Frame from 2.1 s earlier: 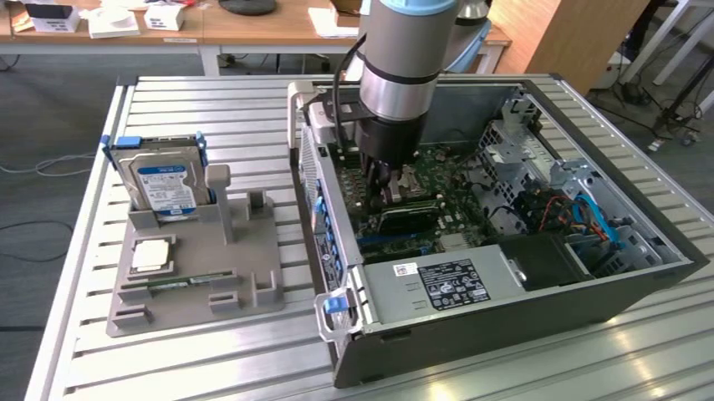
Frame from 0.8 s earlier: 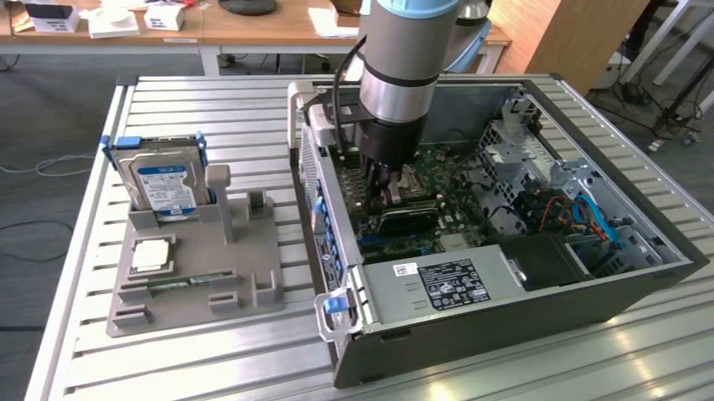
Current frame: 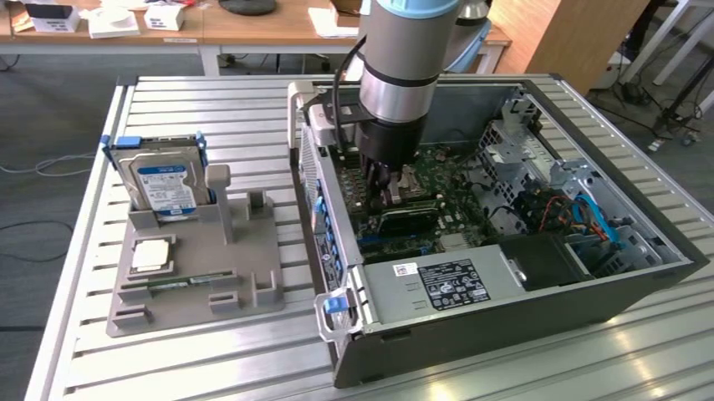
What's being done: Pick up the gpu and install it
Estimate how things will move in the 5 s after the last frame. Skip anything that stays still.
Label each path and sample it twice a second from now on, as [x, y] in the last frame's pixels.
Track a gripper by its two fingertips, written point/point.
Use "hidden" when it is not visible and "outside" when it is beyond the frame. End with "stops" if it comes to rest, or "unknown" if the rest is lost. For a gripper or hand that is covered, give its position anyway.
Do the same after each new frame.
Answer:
black robot gripper: [371, 209]/[371, 205] [371, 209]/[371, 205] [371, 209]/[371, 205] [371, 209]/[371, 205] [373, 204]/[373, 200] [375, 198]/[375, 194] [376, 197]/[376, 192] [378, 196]/[378, 191] [384, 196]/[384, 191] [390, 195]/[390, 191] [396, 195]/[396, 191]

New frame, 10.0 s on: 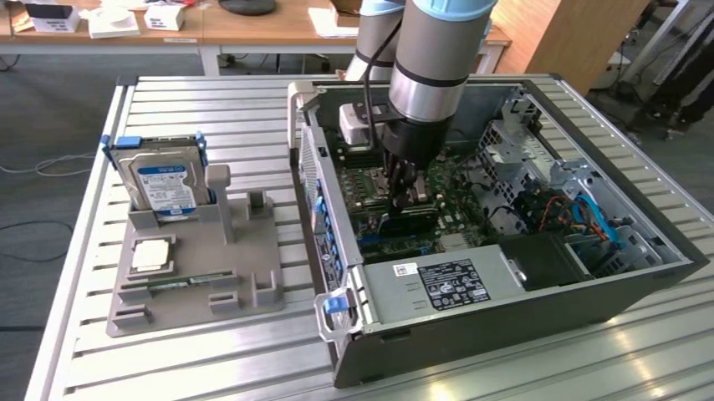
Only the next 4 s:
black robot gripper: [395, 207]/[395, 203] [395, 207]/[395, 203] [396, 203]/[396, 199] [397, 197]/[397, 193] [390, 198]/[390, 193] [386, 197]/[386, 193] [389, 190]/[389, 186] stops

